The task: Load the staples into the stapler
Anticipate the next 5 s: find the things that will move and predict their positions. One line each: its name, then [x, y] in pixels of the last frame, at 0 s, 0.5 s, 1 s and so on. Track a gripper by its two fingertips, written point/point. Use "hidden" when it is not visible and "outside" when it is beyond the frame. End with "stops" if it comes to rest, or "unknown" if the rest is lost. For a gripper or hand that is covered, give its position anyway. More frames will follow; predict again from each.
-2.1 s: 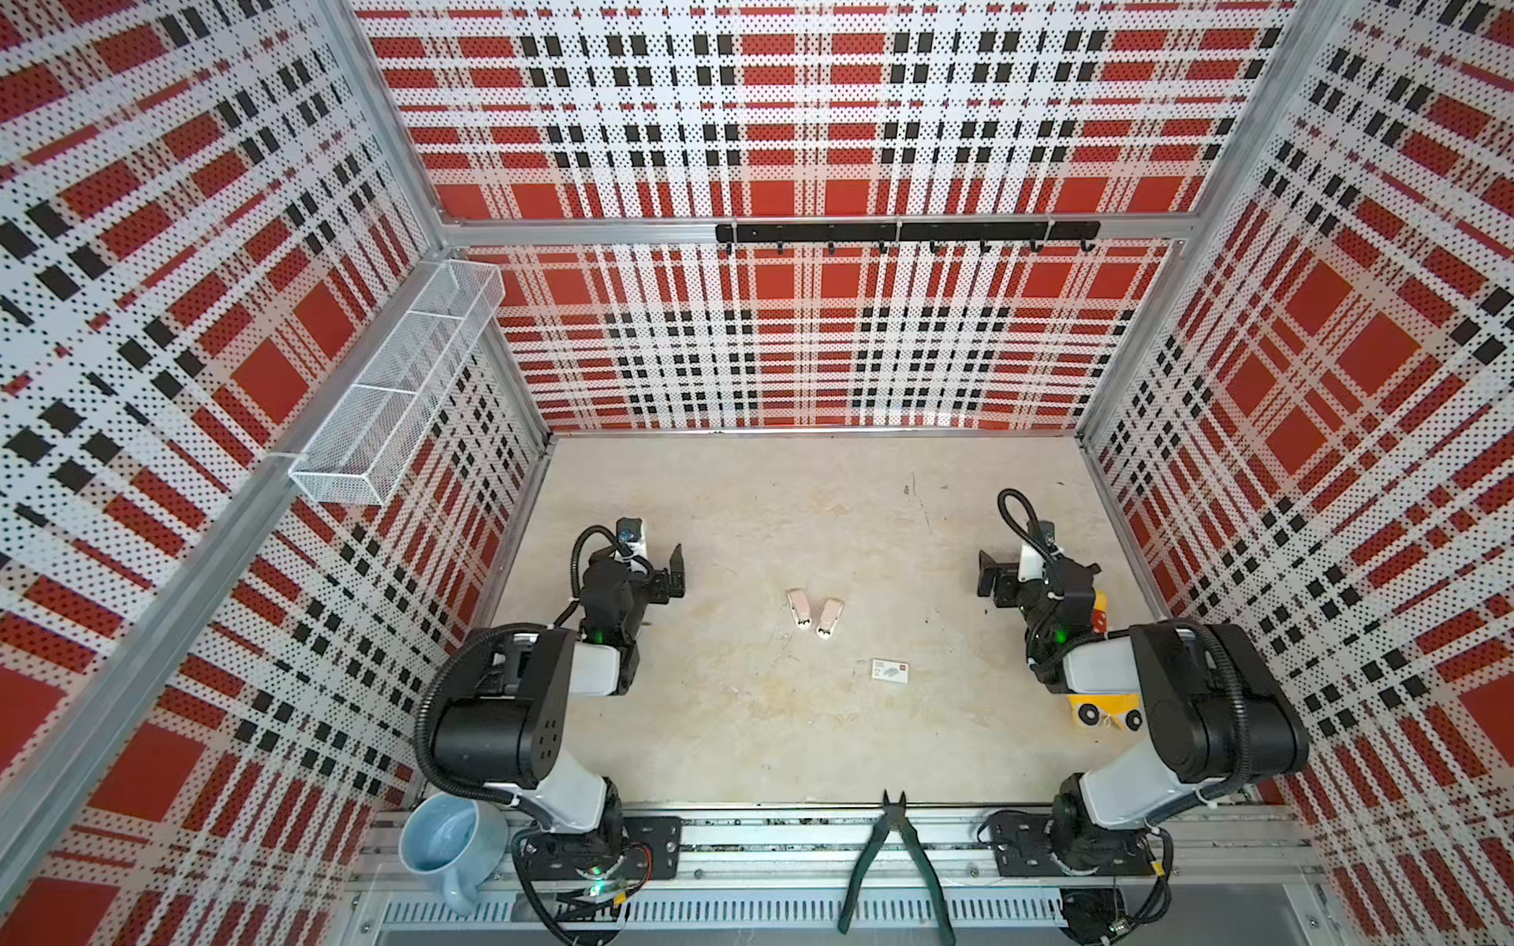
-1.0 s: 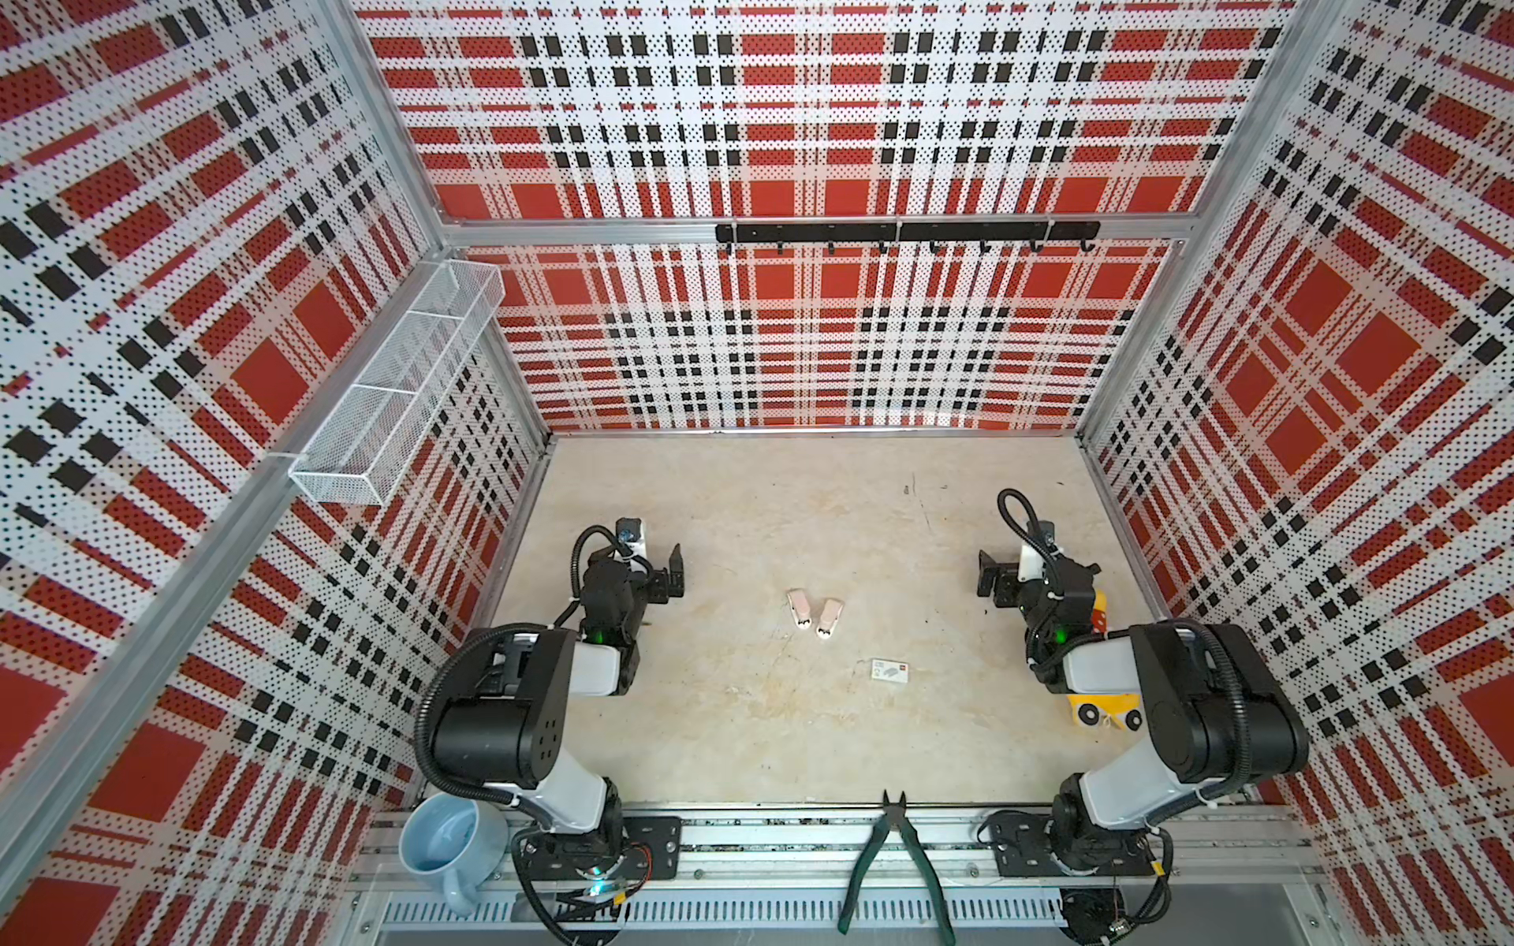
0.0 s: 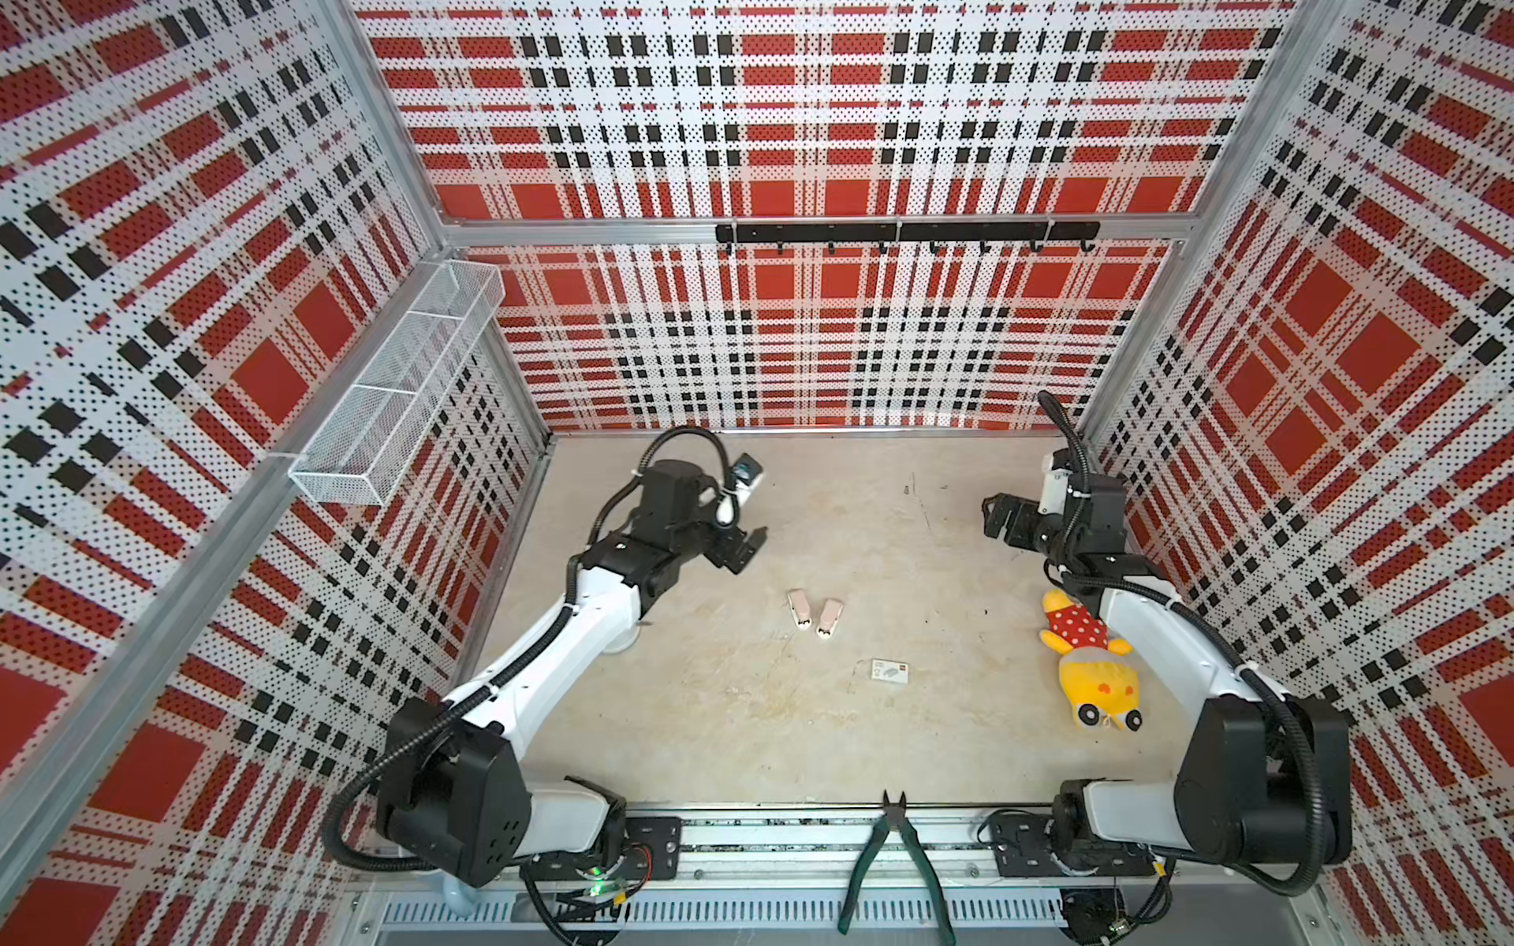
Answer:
robot's left gripper: [719, 489]/[762, 531] [860, 587]/[869, 646] [886, 636]/[887, 691] [889, 651]/[888, 687] [887, 656]/[886, 678] [887, 663]/[886, 686] [890, 667]/[889, 686] [871, 678]/[872, 698] stops
robot's right gripper: [985, 503]/[1036, 515] [988, 557]/[1025, 585] [976, 607]/[998, 637] [974, 614]/[993, 643] [976, 618]/[997, 647] [972, 621]/[994, 649] [966, 629]/[984, 658] [931, 649]/[949, 676] [917, 652]/[932, 677] [909, 655]/[920, 677] [906, 660]/[917, 682]

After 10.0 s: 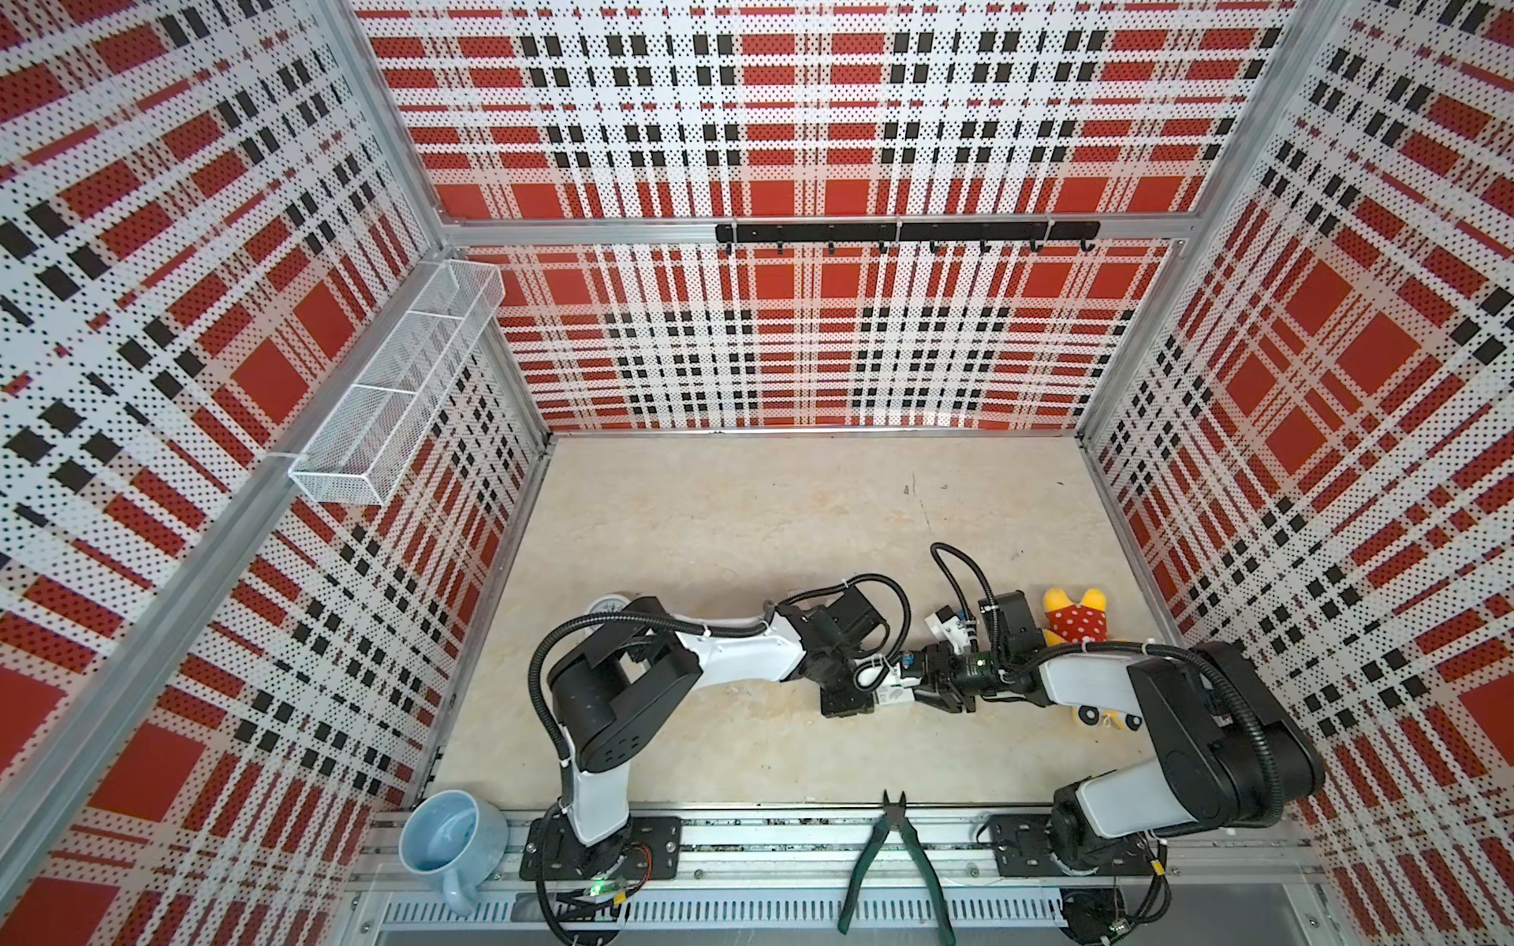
robot's right gripper: [892, 681]/[904, 694] [895, 683]/[905, 693] [903, 686]/[910, 692] [905, 688]/[910, 692] [907, 691]/[910, 693] [905, 689]/[908, 692] [907, 687]/[907, 687] [911, 686]/[911, 686] [929, 683]/[929, 683] [938, 681]/[947, 688] [947, 665]/[959, 673]

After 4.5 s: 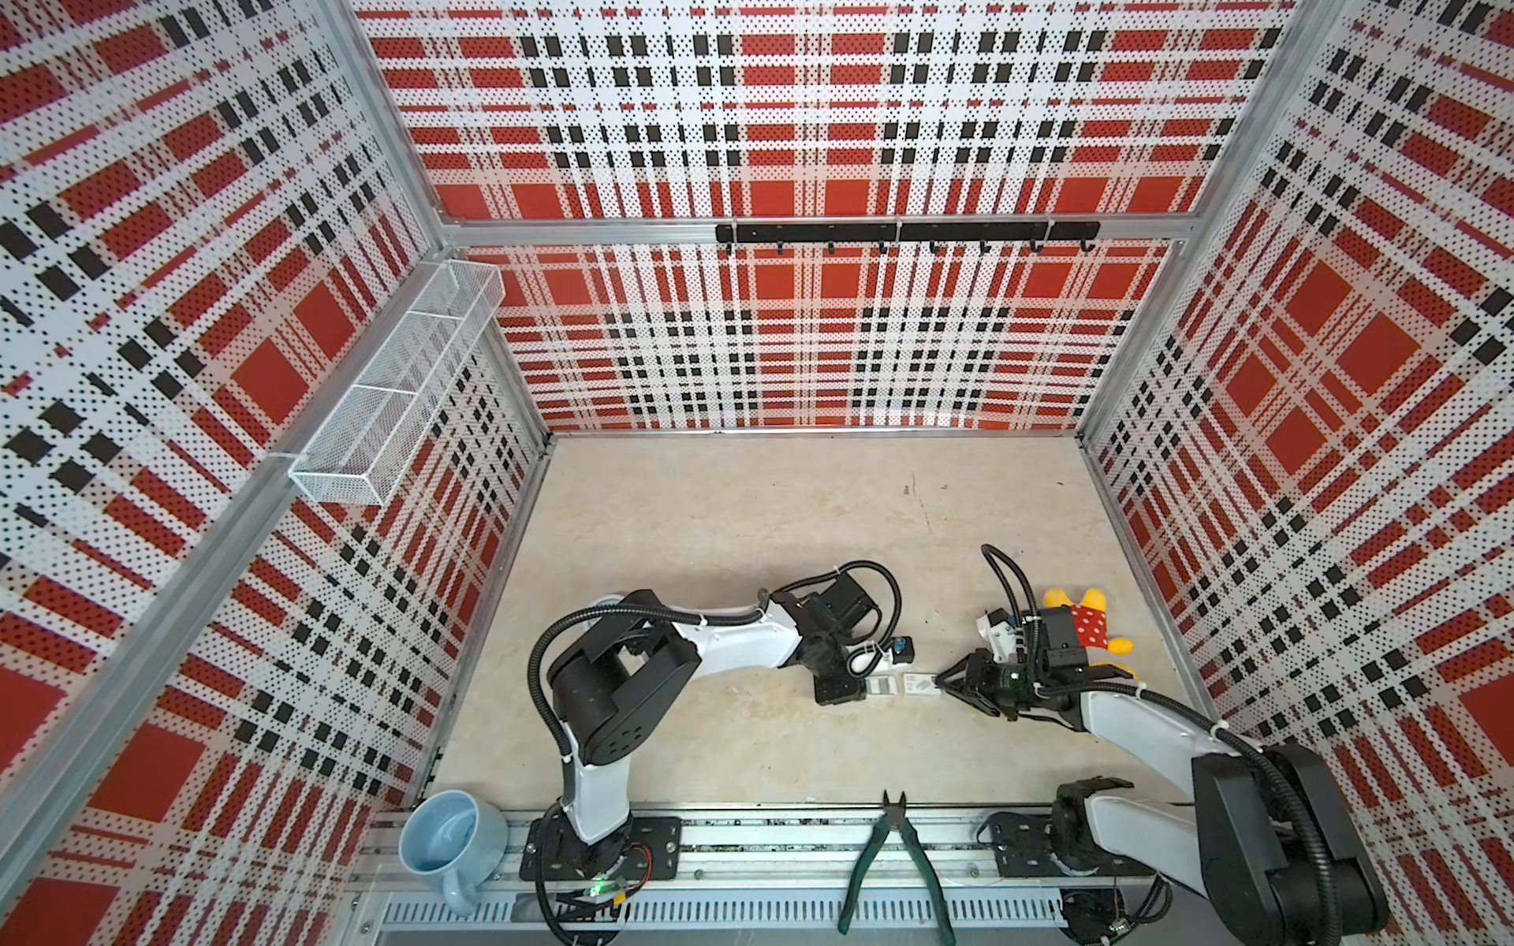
robot's left gripper: [860, 680]/[862, 699] [863, 672]/[866, 706] [868, 663]/[870, 699] [868, 629]/[870, 666] [839, 573]/[834, 609] [806, 565]/[793, 597] [808, 588]/[791, 617] [804, 598]/[789, 623] stops
robot's right gripper: [938, 681]/[947, 688] [947, 665]/[959, 673] [950, 661]/[961, 669] [952, 655]/[962, 660] [947, 647]/[956, 654] stops

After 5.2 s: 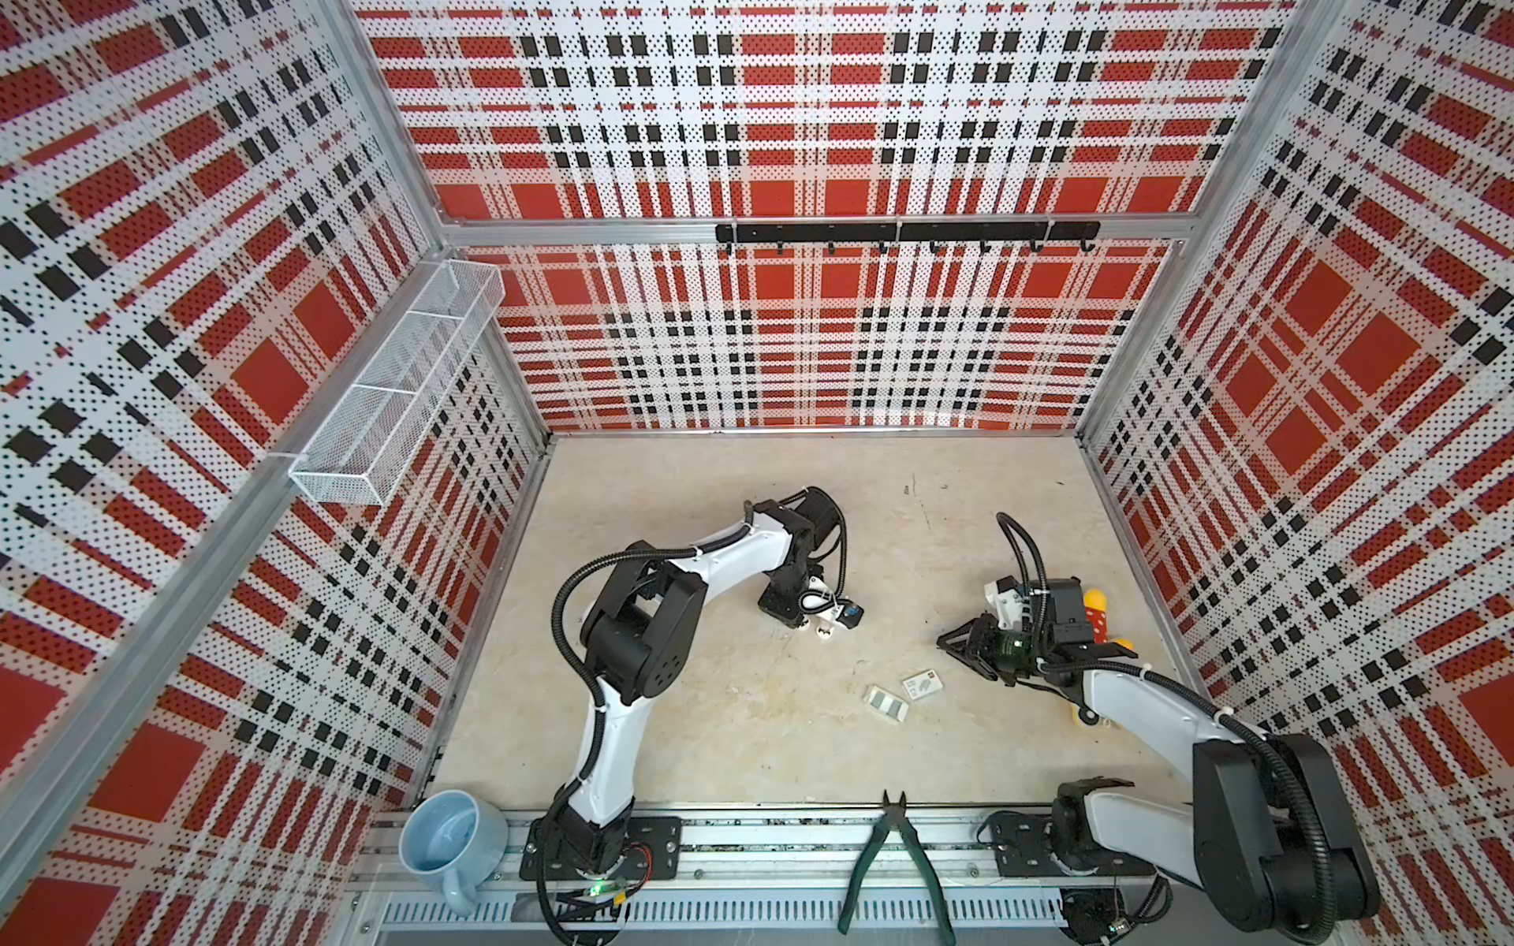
small pink stapler: [800, 608] [800, 608] [795, 606] [793, 566] [832, 547] [855, 542] [862, 540] [861, 538] [866, 532] [871, 527] [885, 537]
robot's left gripper: [804, 605]/[791, 626] [802, 605]/[792, 622] [799, 605]/[793, 615] [789, 569]/[787, 580] [829, 533]/[830, 545] [854, 537]/[855, 549] [865, 533]/[867, 545] [870, 530]/[873, 542] [882, 506]/[886, 517] [883, 501]/[887, 510] [904, 501]/[905, 509]
robot's right gripper: [939, 641]/[947, 648] [939, 642]/[947, 649] [938, 644]/[946, 652] [931, 600]/[937, 606] [889, 540]/[894, 545] [883, 536]/[887, 541] [878, 541]/[882, 546] [877, 547]/[880, 551] [875, 552]/[878, 557] [918, 550]/[924, 552] [896, 560]/[900, 553]

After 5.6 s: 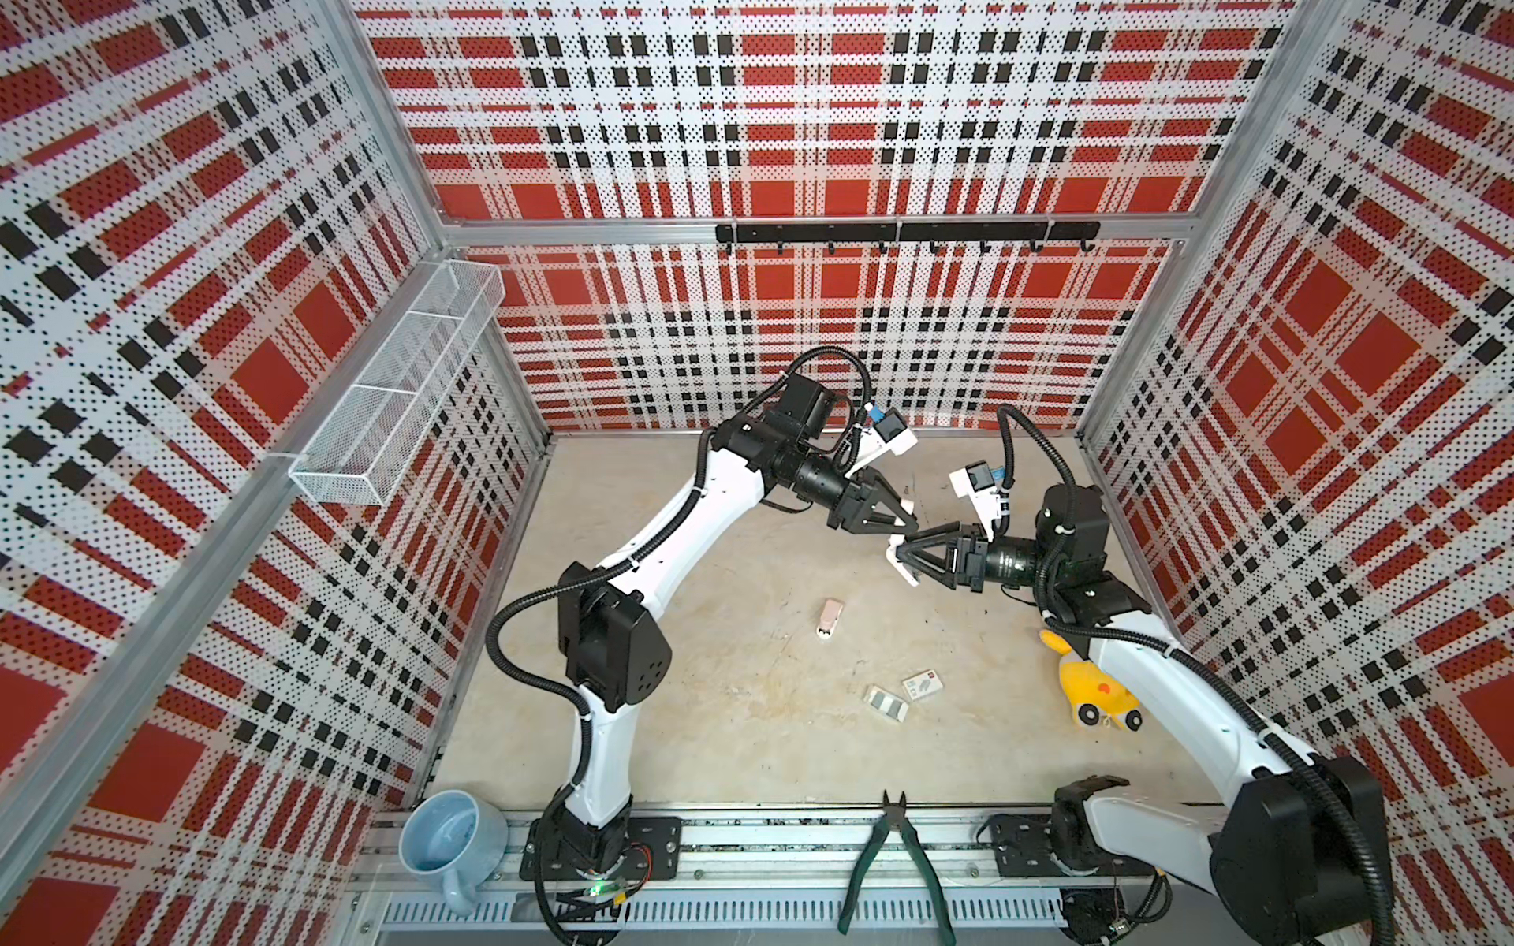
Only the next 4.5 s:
small pink stapler: [901, 549] [904, 550] [904, 549] [897, 541] [910, 554] [919, 574] hidden hidden hidden hidden
robot's left gripper: [915, 522]/[915, 528] [918, 522]/[918, 528] [919, 524]/[919, 529] [901, 507]/[904, 520] [784, 459]/[803, 479] [788, 495]/[804, 523] [797, 496]/[811, 527] [808, 521]/[813, 557] [804, 524]/[800, 562] [809, 537]/[794, 572]
robot's right gripper: [897, 553]/[900, 545] [891, 553]/[891, 546] [890, 552]/[890, 547] [883, 548]/[885, 545] [892, 557]/[902, 557] [913, 577]/[926, 579] [913, 583]/[927, 584] [906, 584]/[930, 585] stops

